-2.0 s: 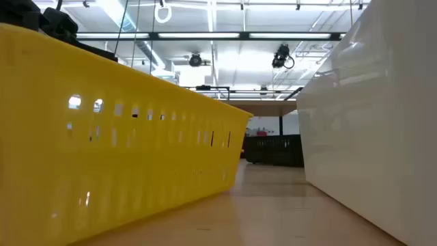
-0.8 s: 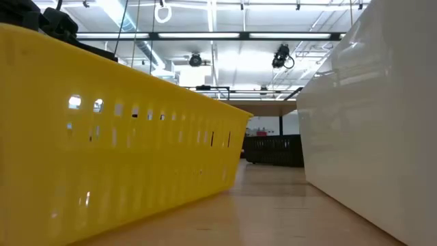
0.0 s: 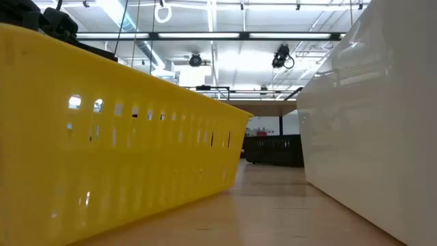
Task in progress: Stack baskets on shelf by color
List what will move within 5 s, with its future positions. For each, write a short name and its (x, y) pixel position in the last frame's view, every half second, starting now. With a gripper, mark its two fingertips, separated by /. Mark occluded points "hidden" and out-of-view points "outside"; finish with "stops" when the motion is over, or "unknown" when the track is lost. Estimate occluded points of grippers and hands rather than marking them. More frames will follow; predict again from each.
robot's left gripper: (118, 61)/(115, 58) (118, 62)/(115, 58) (119, 61)/(116, 61) (118, 61)/(115, 59) (117, 41)/(114, 35) (120, 52)/(117, 45) (116, 67)/(118, 52) (103, 90)/(107, 81) (73, 114)/(64, 111) (63, 116)/(52, 115) (63, 114)/(54, 114)
robot's right gripper: (336, 61)/(336, 61) (336, 54)/(335, 55) (337, 38)/(336, 39) (338, 30)/(338, 31) (335, 44)/(335, 44) (335, 44)/(335, 45) (335, 49)/(335, 50) (335, 62)/(335, 62) (336, 63)/(335, 63) (336, 62)/(335, 63) (339, 61)/(339, 61)

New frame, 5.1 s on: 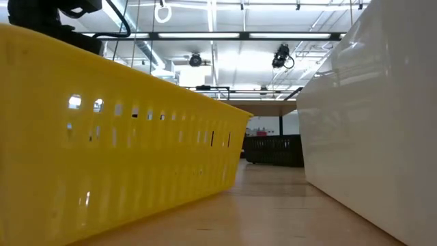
small yellow basket: hidden hidden hidden hidden hidden hidden (146, 63) (154, 72) (163, 81) (170, 88) (172, 89)
robot's left gripper: (65, 114)/(56, 114) (64, 115)/(55, 116) (54, 136)/(48, 140) (55, 142)/(55, 142) (72, 125)/(72, 125) (127, 66)/(127, 65) (154, 51)/(154, 51) (171, 62)/(171, 63) (172, 62)/(173, 63) (174, 61)/(175, 63) (179, 57)/(179, 60)

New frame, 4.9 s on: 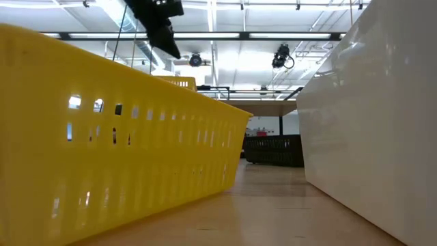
robot's left gripper: (179, 54)/(180, 58) (173, 64)/(172, 66) (176, 86)/(175, 90) (167, 91)/(166, 93) (160, 93)/(159, 95) (160, 91)/(159, 94) (160, 85)/(159, 88) (175, 46)/(174, 45) (122, 44)/(114, 41) (69, 44)/(42, 41) (10, 87)/outside

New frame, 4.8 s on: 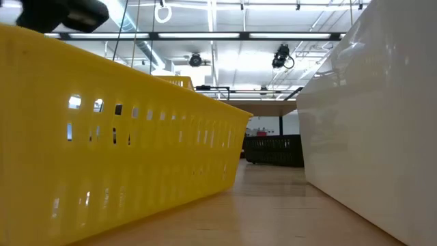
robot's left gripper: (28, 79)/outside outside outside outside (66, 147)/(64, 151) (102, 134)/(99, 137) (93, 101)/(93, 101) (24, 77)/outside (16, 107)/outside (16, 129)/outside outside

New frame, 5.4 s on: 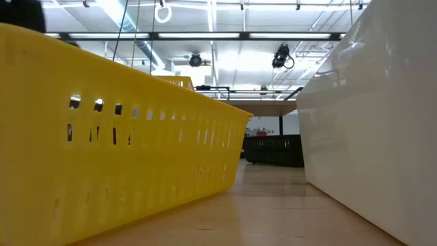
small black basket: hidden (130, 46) (177, 49) (224, 51) (228, 68) (228, 83) (233, 88) stops
robot's left gripper: outside (100, 47)/(99, 47) (201, 37)/(201, 37) (227, 49)/(227, 49) (228, 68)/(228, 69) (223, 77)/(223, 79) (223, 74)/(222, 76) (240, 28)/(241, 26) (246, 7)/(248, 5) outside (170, 3)/outside
robot's right gripper: (346, 56)/(346, 57) (346, 56)/(346, 57) (346, 56)/(346, 57) (346, 57)/(345, 58) (346, 58)/(345, 59) (346, 59)/(345, 59) (346, 59)/(345, 59) (346, 56)/(345, 56) (337, 44)/(335, 46) (301, 12)/(298, 20) (232, 42)/(234, 45)

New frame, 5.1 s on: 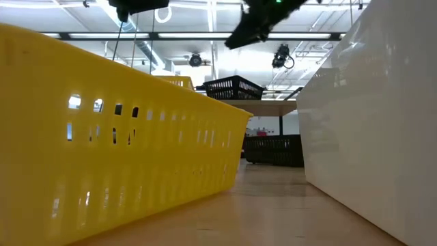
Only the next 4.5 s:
small black basket: (234, 88) (234, 88) (234, 88) (235, 88) (237, 88) (240, 88) (244, 87) (252, 87) (259, 87) (266, 87)
robot's left gripper: (168, 4)/(169, 0) (161, 13)/(162, 11) (162, 14)/(163, 11) (155, 6)/(156, 2) (156, 11)/(157, 7) stops
robot's right gripper: (224, 41)/(226, 44) (215, 68)/(218, 69) (214, 67)/(218, 69) (214, 68)/(219, 71) (217, 71)/(221, 74) (221, 84)/(226, 86) (239, 86)/(242, 87) (252, 90)/(255, 90) (263, 93)/(265, 94) (273, 96)/(274, 96)

